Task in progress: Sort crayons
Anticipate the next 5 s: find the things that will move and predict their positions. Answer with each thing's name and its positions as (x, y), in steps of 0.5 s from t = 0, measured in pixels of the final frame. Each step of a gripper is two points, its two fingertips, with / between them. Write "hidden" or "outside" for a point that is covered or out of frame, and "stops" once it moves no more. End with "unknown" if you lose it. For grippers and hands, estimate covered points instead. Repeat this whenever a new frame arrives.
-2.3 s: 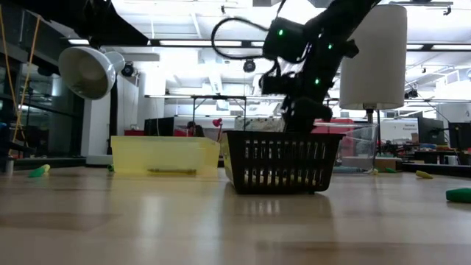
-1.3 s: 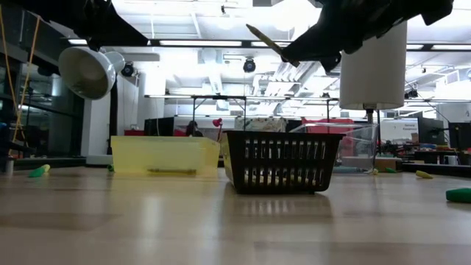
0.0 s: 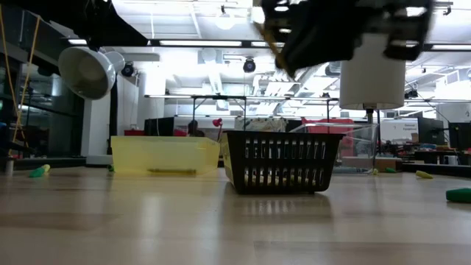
yellow crayon: (274, 49) hidden hidden hidden (290, 178) stops
robot's left gripper: (148, 42)/(148, 42) (148, 42)/(148, 42) (147, 44)/(147, 44) (147, 44)/(147, 44) (147, 43)/(147, 43) (147, 44)/(147, 44) (148, 43)/(148, 43) (148, 42)/(148, 42) (150, 52)/(150, 52) outside outside
robot's right gripper: (283, 68)/(283, 68) (289, 117)/(289, 117) (279, 137)/(279, 137) (270, 134)/(268, 134) (283, 134)/(258, 126) (353, 97)/(336, 95) (317, 49)/(316, 62) (300, 18)/(298, 31) (299, 20)/(297, 31) (299, 24)/(297, 35) (299, 25)/(298, 37)

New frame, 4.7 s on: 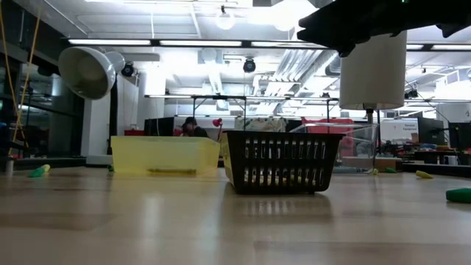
yellow crayon: hidden hidden hidden hidden hidden hidden (114, 105) (213, 45) (214, 34) (213, 23) (211, 11)
robot's left gripper: outside outside outside outside outside outside (144, 92)/(144, 92) (216, 39)/(216, 39) (216, 31)/(216, 31) (214, 12)/(214, 12) (212, 2)/(212, 2)
robot's right gripper: (299, 25)/(298, 35) (299, 25)/(298, 37) (299, 25)/(298, 37) (300, 28)/(298, 39) (300, 30)/(298, 41) (300, 30)/(298, 41) (301, 32)/(299, 43) (301, 34)/(299, 45) (282, 44)/(281, 54) (228, 46)/(231, 53) (212, 30)/(215, 39)

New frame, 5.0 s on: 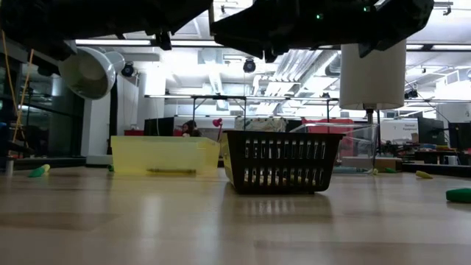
yellow crayon: (211, 11) (211, 5) hidden hidden hidden (252, 57) (269, 86) (283, 132) (278, 171) (277, 179) (277, 179)
robot's left gripper: (212, 2)/(212, 2) outside (236, 0)/(236, 0) (235, 12)/(235, 12) (230, 27)/(232, 22) (196, 34)/(198, 28) (171, 24)/(172, 15) (171, 26)/(172, 18) (170, 30)/(171, 21) (170, 28)/(170, 19) (169, 25)/(169, 15)
robot's right gripper: (212, 30)/(215, 39) (212, 17)/(215, 28) (212, 17)/(214, 29) (213, 28)/(214, 29) (215, 39)/(215, 40) (219, 53)/(219, 54) (259, 98)/(259, 99) (265, 135)/(266, 137) (261, 128)/(269, 140) (279, 58)/(284, 76) (348, 53)/(353, 61)

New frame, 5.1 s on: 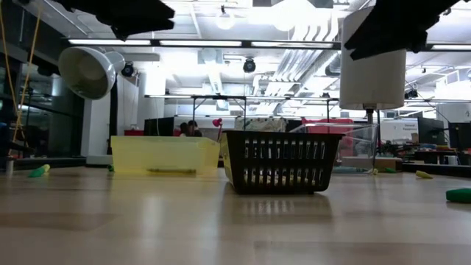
robot's left gripper: (173, 25)/(173, 15) (192, 26)/(191, 22) (139, 46)/(139, 46) (123, 65)/(123, 65) (114, 60)/(114, 60) (115, 61)/(115, 61) (115, 61)/(115, 61) (115, 61)/(115, 61) (115, 62)/(115, 62) (113, 48)/(113, 48) (113, 50)/(113, 50)
robot's right gripper: (347, 49)/(352, 58) (337, 51)/(343, 58) (338, 53)/(343, 60) (348, 67)/(353, 71) (387, 95)/(389, 98) (329, 72)/(328, 73) (348, 95)/(348, 95) (366, 101)/(366, 101) (368, 98)/(368, 98) (368, 95)/(368, 95) (379, 47)/(379, 47)

